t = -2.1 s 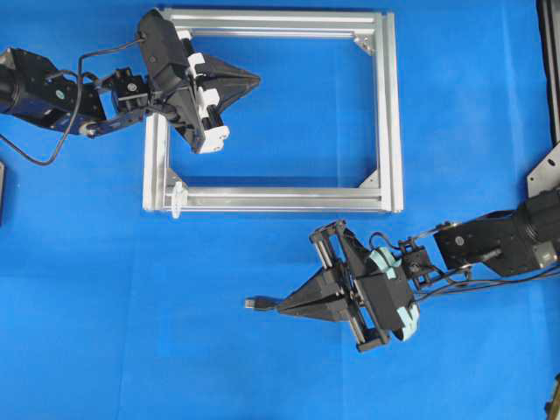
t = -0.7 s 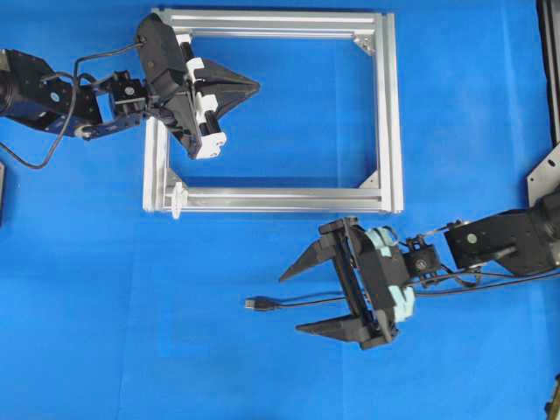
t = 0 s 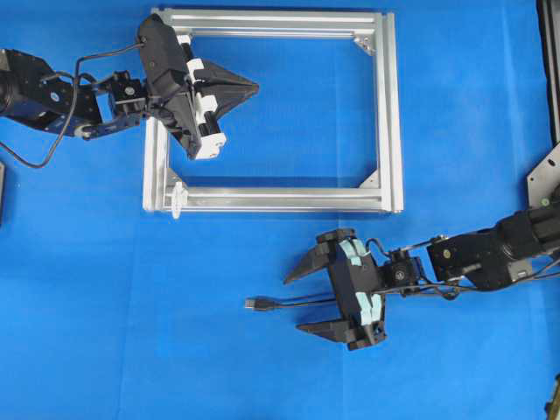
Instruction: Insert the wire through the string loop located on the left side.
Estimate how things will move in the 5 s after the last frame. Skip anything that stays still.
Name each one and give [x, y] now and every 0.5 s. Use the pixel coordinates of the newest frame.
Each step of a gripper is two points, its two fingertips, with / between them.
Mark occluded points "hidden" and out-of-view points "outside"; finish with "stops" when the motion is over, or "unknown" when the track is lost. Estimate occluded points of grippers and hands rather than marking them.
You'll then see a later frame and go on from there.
black wire with USB plug: [403, 295] [403, 293] [402, 291] [400, 290] [400, 289] [400, 289] [400, 289] [399, 262] [399, 235] [384, 234] [373, 234]
robot's right gripper: [297, 337]/[286, 281] [290, 312]/[289, 307] [290, 310]/[290, 309] [291, 309]/[291, 308] [291, 308]/[291, 306] [291, 308]/[291, 306] [292, 308]/[291, 306] [286, 256]/[286, 255] [285, 211]/[285, 210] [246, 214]/[246, 213] [226, 209]/[226, 207]

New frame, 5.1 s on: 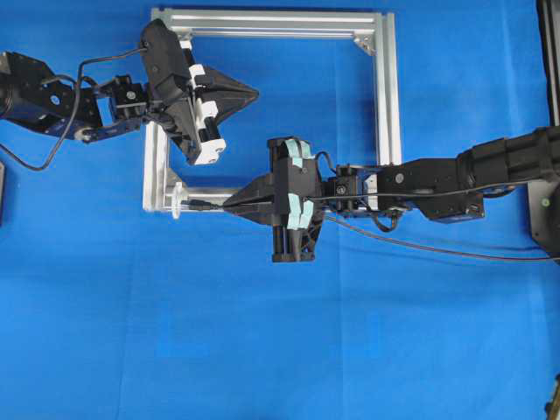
black wire with USB plug: [370, 234] [370, 235] [370, 236] [370, 235] [366, 236] [354, 241] [347, 241] stops
robot's left gripper: [251, 99]/[252, 102] [251, 100]/[252, 103] [251, 99]/[252, 103] [251, 99]/[252, 103] [251, 99]/[252, 103] [251, 99]/[252, 103] [251, 99]/[252, 103] [208, 106]/[209, 110] [131, 109]/[132, 113] [134, 150]/[134, 154] [129, 194]/[128, 198]
robot's right gripper: [225, 208]/[225, 207] [226, 208]/[226, 207] [226, 209]/[226, 208] [226, 208]/[226, 207] [219, 208]/[219, 207] [187, 206]/[187, 205] [179, 206]/[179, 205] stops

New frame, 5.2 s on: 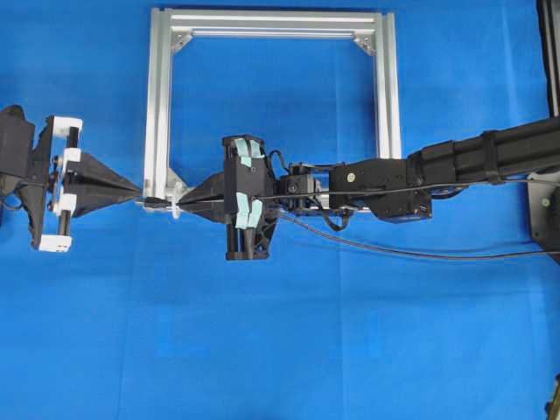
black wire with USB plug: [347, 241] [347, 241] [347, 241] [347, 241] [347, 242] [347, 245] [347, 247] [346, 247] [338, 248] [316, 253] [300, 254]
robot's left gripper: [129, 191]/[128, 201] [132, 168]/[125, 228] [151, 178]/[146, 234] [153, 177]/[148, 233] [153, 177]/[148, 233] [150, 201]/[149, 211] [150, 201]/[149, 210] [150, 201]/[149, 210] [137, 199]/[136, 208] [99, 189]/[97, 199] [52, 183]/[50, 194]
robot's right gripper: [179, 204]/[179, 203] [179, 204]/[179, 202] [179, 204]/[179, 203] [179, 204]/[179, 203] [179, 204]/[179, 203] [179, 204]/[179, 202] [181, 203]/[181, 201] [180, 225]/[184, 180] [181, 231]/[186, 174] stops

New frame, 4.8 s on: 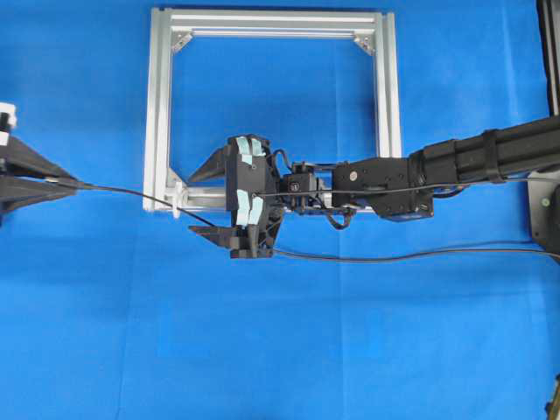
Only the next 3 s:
black wire with USB plug: [299, 255] [301, 251] [303, 247] [305, 244] stops
robot's left gripper: [68, 184]/[66, 195] [46, 183]/[44, 194] [47, 178]/[43, 198] [50, 157]/[36, 219] [51, 154]/[38, 215] stops
robot's right gripper: [184, 232]/[189, 175] [184, 231]/[189, 174] [184, 230]/[189, 173] [184, 230]/[189, 173] [175, 217]/[181, 154] [175, 208]/[181, 141] [175, 208]/[182, 142]

